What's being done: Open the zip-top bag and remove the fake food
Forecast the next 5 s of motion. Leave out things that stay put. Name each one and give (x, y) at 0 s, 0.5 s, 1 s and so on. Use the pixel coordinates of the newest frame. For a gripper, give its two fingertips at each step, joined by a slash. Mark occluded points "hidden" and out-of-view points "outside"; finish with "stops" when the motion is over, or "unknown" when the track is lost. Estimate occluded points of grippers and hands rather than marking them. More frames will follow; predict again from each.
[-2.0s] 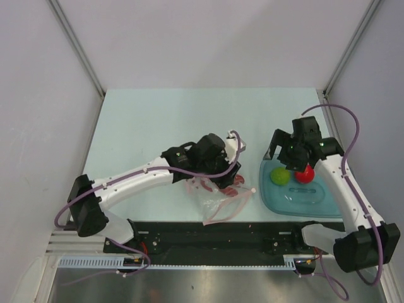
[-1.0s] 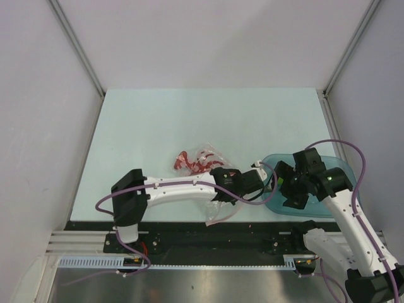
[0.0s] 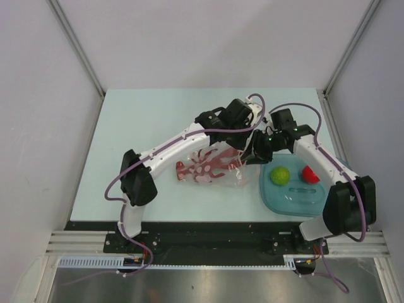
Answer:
clear zip-top bag: (213, 164) (216, 164) (216, 162) (213, 153) (212, 154) (213, 154) (211, 153) (210, 153) (211, 156) (212, 161) (213, 162)
robot's left gripper: (245, 147)/(245, 147) (246, 146)/(246, 146) (246, 141)/(248, 142) (221, 136)/(224, 137) (211, 143)/(223, 145) (214, 129)/(218, 130) (208, 146)/(210, 146) (209, 147)/(211, 147) (191, 134)/(206, 135) (179, 151)/(195, 149) (187, 158)/(193, 157)
robot's right gripper: (241, 160)/(246, 163) (236, 160)/(241, 163) (232, 151)/(238, 155) (231, 146)/(237, 151) (229, 142)/(236, 148) (227, 144)/(234, 149) (224, 145)/(231, 150) (221, 145)/(222, 146) (222, 146)/(224, 147) (224, 152)/(226, 153) (224, 152)/(226, 153)

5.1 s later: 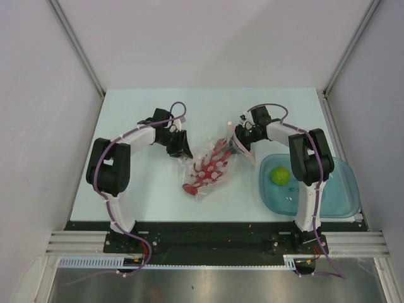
clear zip-top bag: (213, 162) (210, 160) (207, 157) (202, 157) (197, 159) (199, 161) (199, 163) (201, 163) (201, 163) (200, 165) (198, 176)
red toy lobster: (210, 165) (211, 164) (225, 150) (235, 135) (228, 138) (229, 142) (230, 142) (230, 142) (230, 143) (227, 145) (227, 145)
robot's left gripper: (188, 158)/(192, 157) (184, 158)/(184, 158) (179, 157)/(179, 157) (174, 155)/(174, 155) (175, 142)/(189, 145) (207, 149)/(219, 162) (211, 159)/(221, 171) (221, 166)/(227, 174) (222, 170)/(222, 170) (221, 174)/(221, 174) (216, 164)/(223, 173)
robot's right gripper: (224, 152)/(226, 153) (229, 150)/(231, 152) (244, 142)/(246, 143) (256, 127)/(258, 129) (246, 132)/(248, 134) (245, 137)/(247, 139) stops

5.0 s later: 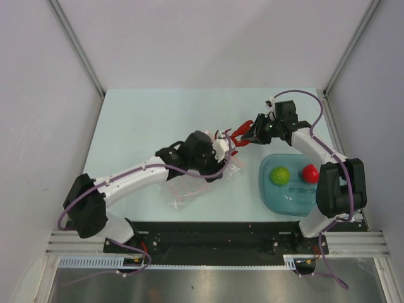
clear zip-top bag: (198, 175) (194, 176) (193, 177) (193, 178) (194, 174) (202, 160) (210, 147) (213, 146) (214, 157) (216, 165) (218, 162)
red toy lobster: (227, 145) (227, 146) (227, 148) (228, 149) (228, 148) (235, 139) (243, 140) (246, 145) (248, 152) (251, 159) (250, 170)
robot's left gripper: (216, 167)/(222, 176) (219, 150)/(230, 153) (217, 148)/(228, 149) (216, 156)/(225, 157) (224, 157)/(224, 157) (226, 147)/(226, 147) (223, 145)/(223, 145) (224, 140)/(224, 140) (227, 142)/(227, 142) (228, 156)/(228, 156) (227, 150)/(227, 150)
robot's right gripper: (243, 138)/(246, 140) (244, 140)/(247, 142) (245, 143)/(247, 144) (245, 143)/(247, 145) (245, 143)/(248, 145) (249, 138)/(251, 139) (265, 133)/(268, 134) (266, 141)/(269, 142) (269, 148)/(272, 150) (272, 156)/(275, 159) (271, 169)/(274, 172)

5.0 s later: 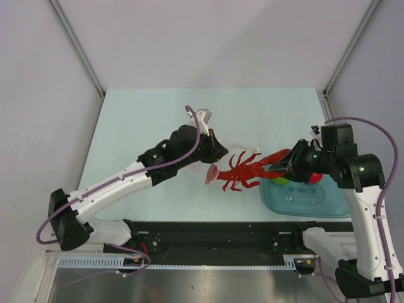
clear zip-top bag: (218, 162) (213, 165) (210, 170) (212, 171) (225, 164) (225, 164) (224, 168) (222, 167) (221, 162) (228, 157) (221, 153)
red toy lobster: (250, 170) (249, 165) (266, 164) (280, 166) (286, 173) (282, 172) (277, 170) (274, 165) (271, 158) stops
robot's left gripper: (227, 150)/(227, 150) (216, 154)/(216, 154) (208, 149)/(208, 149) (192, 141)/(192, 141) (187, 133)/(187, 133) (187, 131)/(187, 131) (225, 145)/(239, 152) (243, 153)/(257, 163) (241, 148)/(256, 158) (245, 156)/(249, 158) (237, 152)/(237, 152)
robot's right gripper: (271, 169)/(274, 172) (275, 162)/(278, 164) (289, 162)/(292, 164) (308, 168)/(312, 170) (308, 167)/(312, 170) (306, 163)/(310, 166) (299, 164)/(303, 166) (296, 162)/(299, 164) (292, 155)/(295, 158) (289, 156)/(292, 158) (291, 158)/(294, 161)

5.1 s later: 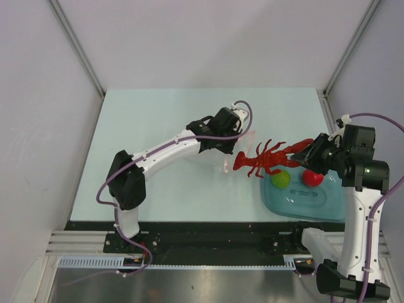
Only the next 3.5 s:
clear zip-top bag: (220, 151) (205, 147) (191, 140) (190, 139) (189, 138) (188, 141) (184, 141) (177, 150)
red toy lobster: (273, 158) (293, 162) (301, 170) (292, 177) (293, 191) (294, 196) stops
teal plastic tray: (310, 189) (310, 189) (310, 189) (304, 188) (300, 188) stops
green toy fruit: (281, 179) (281, 179) (280, 180) (282, 171) stops
robot's left gripper: (232, 149)/(232, 149) (216, 141)/(216, 141) (198, 136)/(198, 136) (197, 135)/(197, 135) (195, 132)/(195, 132) (194, 138)/(194, 138) (187, 130)/(201, 135) (194, 149)/(211, 150)
robot's right gripper: (293, 158)/(296, 160) (313, 159)/(317, 162) (320, 165)/(324, 168) (310, 174)/(320, 183) (314, 170)/(333, 189) (290, 168)/(309, 184) (260, 167)/(280, 176) (260, 169)/(279, 176)

